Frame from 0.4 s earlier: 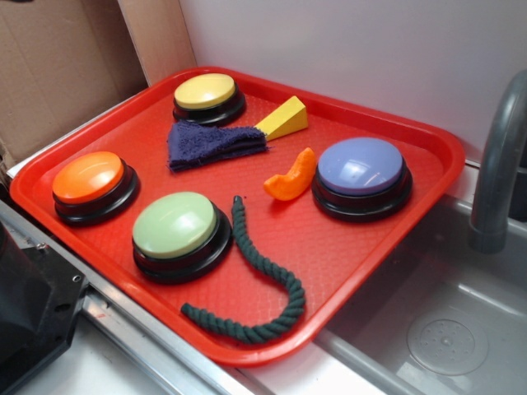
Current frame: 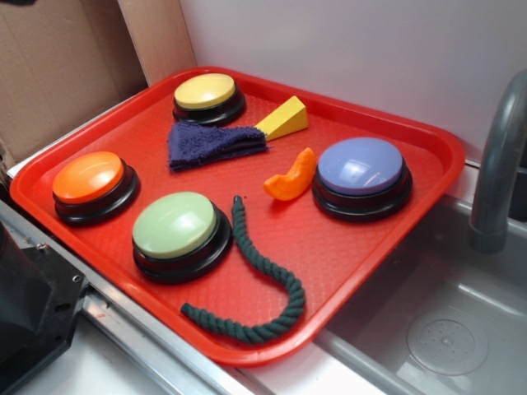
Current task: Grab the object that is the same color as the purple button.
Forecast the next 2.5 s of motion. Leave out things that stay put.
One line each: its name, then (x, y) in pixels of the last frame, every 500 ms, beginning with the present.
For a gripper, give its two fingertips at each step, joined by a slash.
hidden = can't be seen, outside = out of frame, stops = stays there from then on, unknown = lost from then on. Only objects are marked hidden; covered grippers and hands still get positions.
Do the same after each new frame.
robot's right gripper: outside/(31, 8) (83, 31)/(117, 58) (171, 71)/(190, 103) (217, 114)/(221, 150) (239, 134)/(236, 164) (242, 141)/(237, 164)

